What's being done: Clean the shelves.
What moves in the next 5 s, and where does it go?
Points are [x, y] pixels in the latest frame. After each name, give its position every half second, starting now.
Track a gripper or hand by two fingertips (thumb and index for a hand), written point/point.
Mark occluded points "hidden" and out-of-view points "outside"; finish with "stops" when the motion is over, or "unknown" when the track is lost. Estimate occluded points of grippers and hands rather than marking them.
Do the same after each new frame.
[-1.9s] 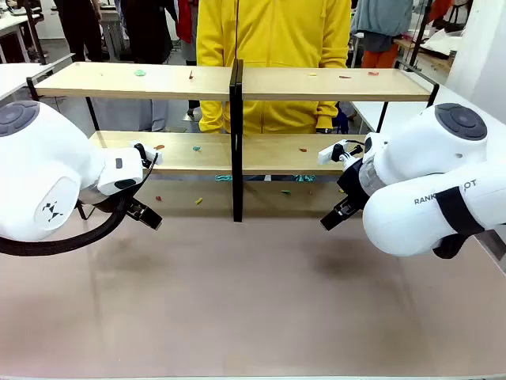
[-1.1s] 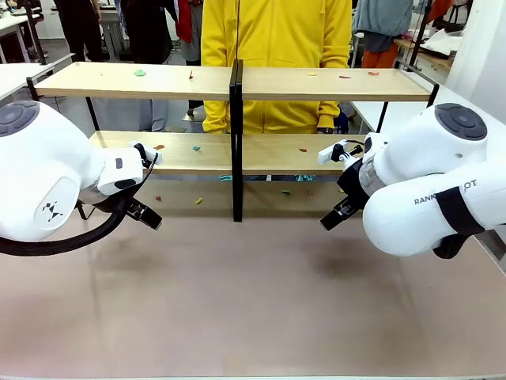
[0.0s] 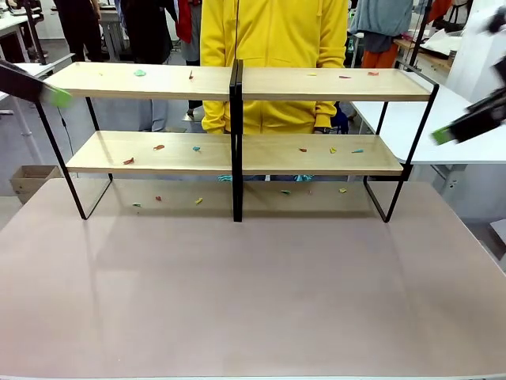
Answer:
turquoise microfiber duster: [227, 179] [223, 132] [220, 86] [216, 40] [213, 2] hidden hidden [187, 1] stops
robot's left gripper: [59, 112]/[27, 92] [41, 103]/[9, 83] [41, 103]/[9, 83] outside outside outside outside outside outside outside/[81, 22] outside/[118, 47]
robot's right gripper: [468, 127]/[435, 146] outside/[488, 129] outside/[484, 127] outside/[501, 94] outside/[501, 93] stops

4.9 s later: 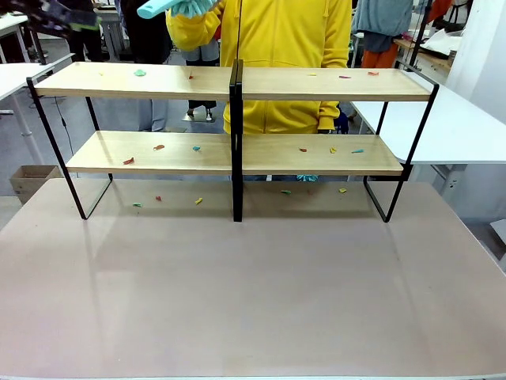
turquoise microfiber duster: [183, 3] [188, 4] [190, 4] [191, 4] [191, 4] [191, 4] [73, 2] hidden hidden hidden [59, 141]
turquoise microfiber duster: [308, 179] [308, 179] [308, 179] [308, 179] [309, 179] [310, 179] [283, 178] [275, 179] [277, 178] [247, 178] [229, 176]
hand on the left: [213, 2]/[198, 4] [219, 2]/[203, 5] [220, 2]/[205, 5] [221, 2]/[206, 5] [224, 2]/[209, 5] [232, 5]/[215, 11] outside outside outside outside outside
robot's left gripper: outside/[104, 42] outside/[152, 39] outside/[180, 48] [189, 24]/[189, 27] [189, 22]/[189, 27] [188, 24]/[188, 30] [32, 9]/[35, 17] outside outside outside outside

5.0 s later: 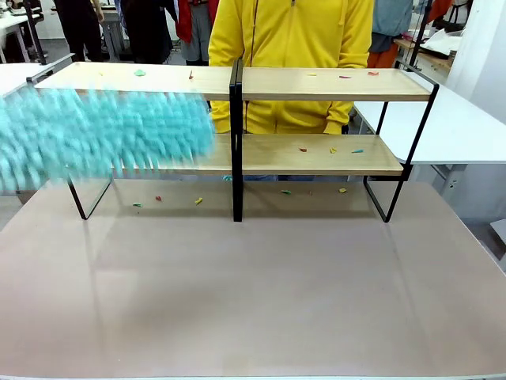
turquoise microfiber duster: [59, 141] [92, 202] [110, 210] [97, 245] [34, 280] [29, 268] [90, 244] [126, 233] [152, 225] [171, 220] [183, 216]
turquoise microfiber duster: [229, 176] [243, 138] [250, 148] [254, 162] [275, 162] [308, 163] [333, 164] [345, 164] [354, 163] [355, 158] [330, 149]
yellow scrap: [342, 190] [342, 190] [342, 190] [342, 190] [342, 190] [342, 190] hidden hidden hidden hidden [388, 190]
hand on the left: outside [232, 89]/[227, 94] [246, 108]/[241, 113] [261, 128]/[253, 132] [281, 130]/[274, 134] [309, 130]/[302, 136] [331, 131]/[325, 137] [338, 129]/[332, 136] [340, 126]/[335, 133] [334, 118]/[329, 130] [305, 116]/[300, 127]
robot's left gripper: outside [32, 227]/[34, 229] [67, 225]/[66, 227] [90, 256]/[87, 257] outside outside [61, 265]/[59, 266] [85, 257]/[82, 259] [144, 247]/[140, 249] [159, 248]/[155, 250] [173, 241]/[169, 243]

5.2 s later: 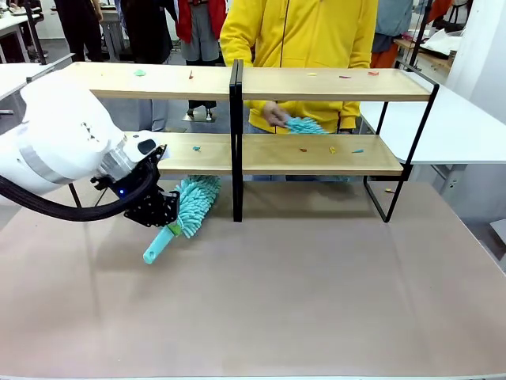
turquoise microfiber duster: [187, 214] [175, 214] [161, 217] [147, 219] [128, 218] [106, 218] [91, 210] [94, 207] [91, 216] [66, 219] [41, 223]
turquoise microfiber duster: [314, 145] [250, 173] hidden hidden [225, 168] [219, 131] [213, 91] [199, 101] [177, 110] [156, 115] [136, 119]
hand on the left: [289, 118]/[285, 127] outside [229, 176]/[223, 180] [227, 176]/[222, 180] [220, 151]/[214, 156] [208, 90]/[202, 96] [198, 46]/[193, 56] [185, 58]/[178, 65] [174, 67]/[164, 73] [170, 71]/[159, 76] [165, 74]/[154, 79]
robot's left gripper: [175, 243]/[171, 244] [170, 246]/[165, 248] [161, 255]/[156, 257] [150, 253]/[145, 255] [126, 254]/[121, 256] [96, 257]/[90, 259] [83, 248]/[78, 249] [97, 237]/[91, 239] [103, 252]/[97, 254] [56, 283]/[52, 282] outside

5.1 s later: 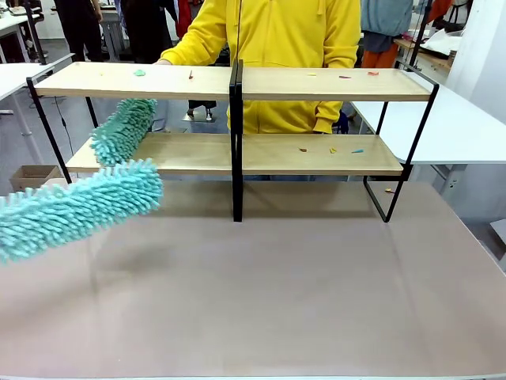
turquoise microfiber duster: [36, 223] [11, 137] [1, 87] [1, 62] [1, 64] [31, 141] [109, 228] [181, 217] [233, 200] [285, 183] [294, 170]
turquoise microfiber duster: [132, 120] [108, 123] [113, 119] [138, 112] [207, 151] [221, 170] hidden hidden hidden hidden hidden
hand on the left: [164, 75]/[153, 79] [158, 75]/[147, 79] [164, 83]/[154, 88] [179, 97]/[169, 103] [212, 126]/[203, 131] outside outside [217, 178]/[210, 181] outside outside outside
robot's left gripper: outside outside outside outside outside outside [88, 261]/[90, 257] [91, 260]/[93, 255] [242, 231]/[238, 230] [283, 211]/[278, 212] [285, 213]/[279, 213]

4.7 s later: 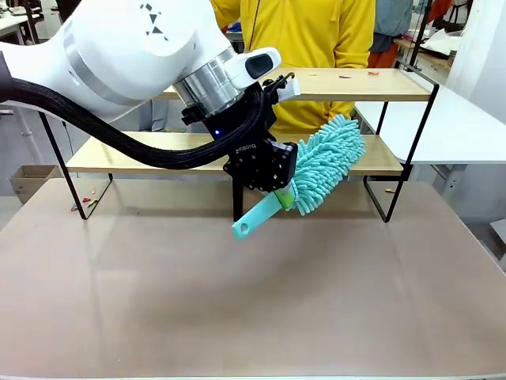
turquoise microfiber duster: [306, 176] [286, 166] [269, 156] [277, 154] [304, 151] [335, 150] [363, 152] [396, 152] [406, 140] [357, 154] [295, 176]
turquoise microfiber duster: hidden hidden hidden [168, 33] [142, 40] hidden [81, 33] [92, 19] [180, 35] hidden hidden
yellow scrap: hidden hidden [333, 150] [333, 150] [333, 150] hidden hidden [386, 210] stops
blue scrap: hidden hidden [357, 151] [357, 151] [357, 151] hidden hidden [383, 206] stops
hand on the left: outside outside outside [181, 4]/[173, 6] [165, 4]/[157, 6] outside [130, 11]/[119, 10] [134, 11]/[128, 5] [163, 29]/[152, 29] outside outside
robot's left gripper: [281, 212]/[275, 212] [284, 210]/[278, 211] [267, 188]/[261, 189] [278, 190]/[272, 191] [305, 188]/[299, 189] [336, 182]/[330, 183] [364, 192]/[358, 192] [390, 192]/[384, 192] [397, 172]/[390, 173] [386, 173]/[379, 173] [347, 155]/[340, 155]

